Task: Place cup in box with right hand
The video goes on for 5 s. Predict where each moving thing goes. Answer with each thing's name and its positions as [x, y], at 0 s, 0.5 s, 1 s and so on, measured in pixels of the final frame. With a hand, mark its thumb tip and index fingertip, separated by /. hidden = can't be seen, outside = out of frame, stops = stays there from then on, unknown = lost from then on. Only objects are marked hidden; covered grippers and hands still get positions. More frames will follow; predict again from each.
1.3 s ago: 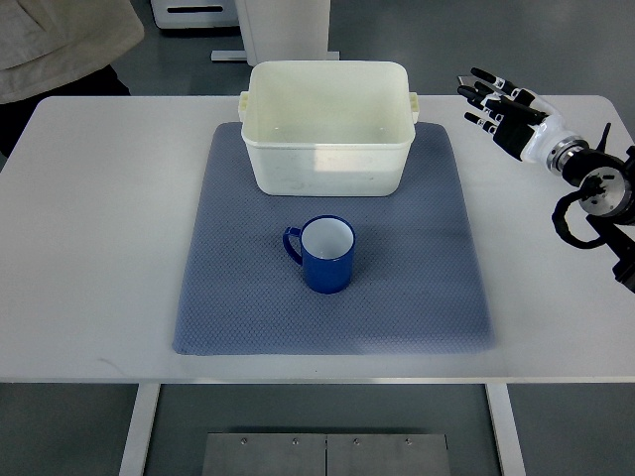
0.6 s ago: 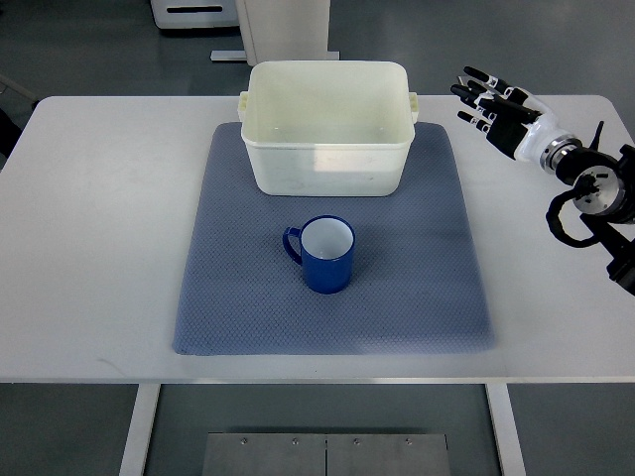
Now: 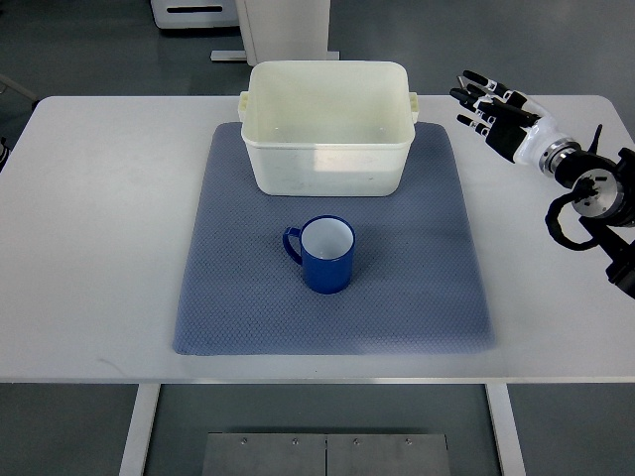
right robot hand: [450, 92]/[464, 72] [455, 87]/[470, 66] [460, 81]/[475, 60] [417, 126]/[415, 82] [371, 173]/[352, 106] [346, 207]/[321, 133] [340, 228]/[317, 163] [333, 250]/[312, 194] [330, 264]/[310, 211] [330, 273]/[313, 217] [324, 273]/[319, 223]

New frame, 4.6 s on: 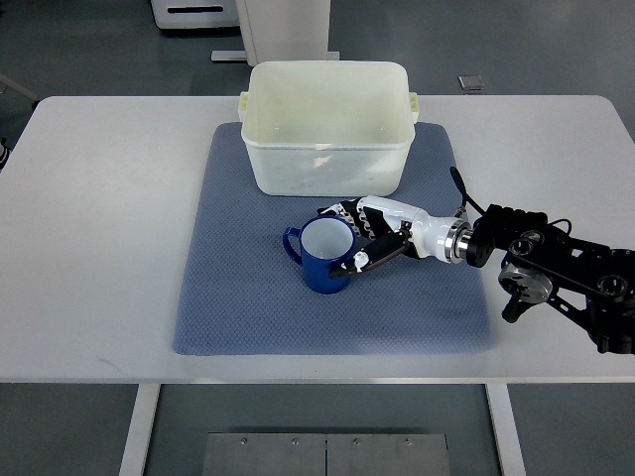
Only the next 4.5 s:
blue cup: [325, 254] [323, 259] [336, 216] [354, 144] [357, 71] [349, 59] [343, 79] [337, 100] [336, 112] [315, 124]
right robot hand: [330, 275]/[315, 218] [323, 273]/[320, 224] [335, 229]/[333, 177] [354, 157]/[354, 100] [353, 80]/[359, 25] [340, 64]/[352, 16] [332, 83]/[348, 39] [324, 103]/[344, 62] [323, 119]/[340, 71] [319, 109]/[324, 61]

